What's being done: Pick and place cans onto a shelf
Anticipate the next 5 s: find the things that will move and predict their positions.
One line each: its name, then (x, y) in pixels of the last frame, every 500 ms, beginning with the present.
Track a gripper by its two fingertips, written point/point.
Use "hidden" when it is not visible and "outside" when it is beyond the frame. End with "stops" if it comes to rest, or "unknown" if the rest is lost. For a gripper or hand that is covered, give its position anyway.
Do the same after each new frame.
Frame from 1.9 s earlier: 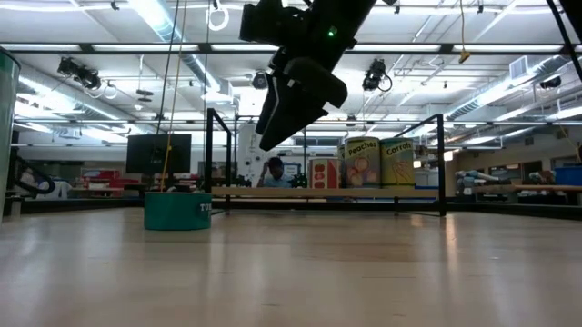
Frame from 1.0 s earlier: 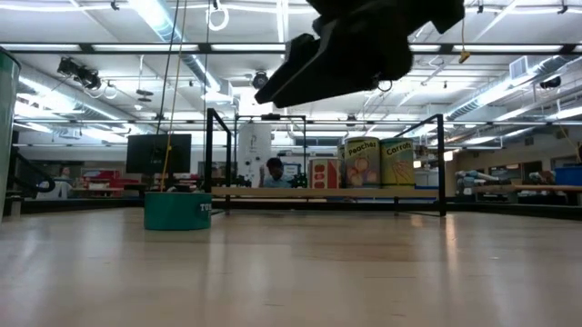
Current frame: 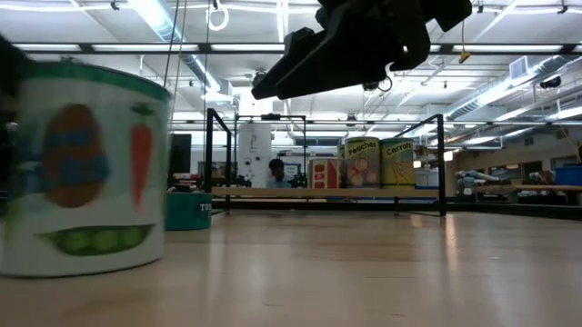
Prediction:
white mixed vegetables can: (87, 169) (226, 180) (257, 182) (260, 182) (266, 182) (275, 182) (284, 163) (291, 133) (306, 104) (296, 130) (292, 142)
robot's left gripper: outside (176, 165)/(164, 163) (197, 171)/(181, 181) (184, 193)/(165, 205) (229, 185)/(224, 188) (267, 160)/(270, 155) (272, 159)/(276, 156) (276, 141)/(279, 138) (292, 93)/(301, 85) (284, 124)/(300, 123) (281, 130)/(297, 129)
robot's right gripper: (278, 94)/(254, 94) (286, 85)/(261, 96) (304, 116)/(290, 116) (348, 146)/(333, 149) (344, 155)/(329, 156) (370, 173)/(354, 166) (366, 167)/(352, 163) (387, 166)/(369, 161) (386, 122)/(373, 123) stops

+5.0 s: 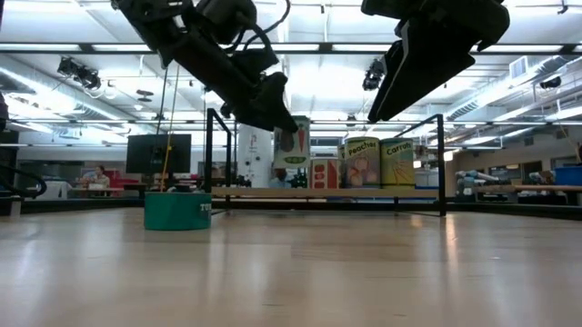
white mixed vegetables can: (292, 142) (293, 141) (290, 165) stops
short teal tuna can: (177, 211) (177, 211) (177, 211) (177, 211) (177, 211) (177, 211) (177, 211) (184, 211) (191, 211) (209, 199) (232, 179)
robot's left gripper: (281, 130)/(297, 129) (283, 129)/(298, 127) (279, 155)/(294, 155) (279, 153)/(295, 156) (289, 129)/(304, 138) (273, 117)/(266, 115) (184, 156)/(147, 138) (172, 201)/(145, 204) (193, 204)/(166, 211) (208, 206)/(185, 214) (217, 215)/(205, 223)
robot's right gripper: (382, 120)/(371, 120) (383, 117)/(370, 119) (380, 115)/(368, 117) (378, 114)/(367, 116) (379, 114)/(367, 116) (379, 112)/(367, 115) (375, 108)/(364, 112) (372, 107)/(362, 111) (370, 104)/(359, 110) stops

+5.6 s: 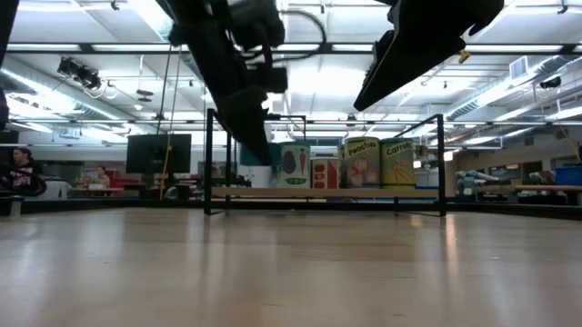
short teal tuna can: (260, 154) (255, 168) (254, 176) (254, 177) (254, 177) (254, 177) (252, 177) stops
robot's left gripper: (263, 161)/(269, 164) (253, 175)/(261, 177) (253, 180)/(260, 186) (254, 179)/(260, 186) (254, 179)/(259, 186) (254, 179)/(259, 186) (253, 179)/(259, 186) (254, 173)/(259, 186) (257, 170)/(260, 185) (258, 149)/(263, 162) (251, 157)/(261, 170)

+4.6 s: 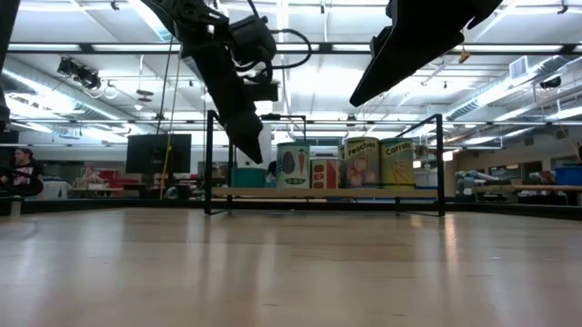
robot's left gripper: (254, 147)/(261, 162) (251, 158)/(260, 172) (252, 151)/(261, 164) (260, 101)/(269, 98) (228, 107)/(233, 99) (205, 96)/(205, 76) (180, 93)/(173, 67) (167, 97)/(163, 73) (161, 80)/(155, 49) (162, 85)/(156, 52) (162, 85)/(156, 52)
robot's right gripper: (363, 96)/(353, 104) (362, 95)/(351, 103) (362, 95)/(352, 103) (360, 108)/(348, 106) (372, 121)/(362, 117) (382, 68)/(372, 87) (410, 50)/(400, 74) (430, 60)/(422, 87) (432, 59)/(428, 90) stops

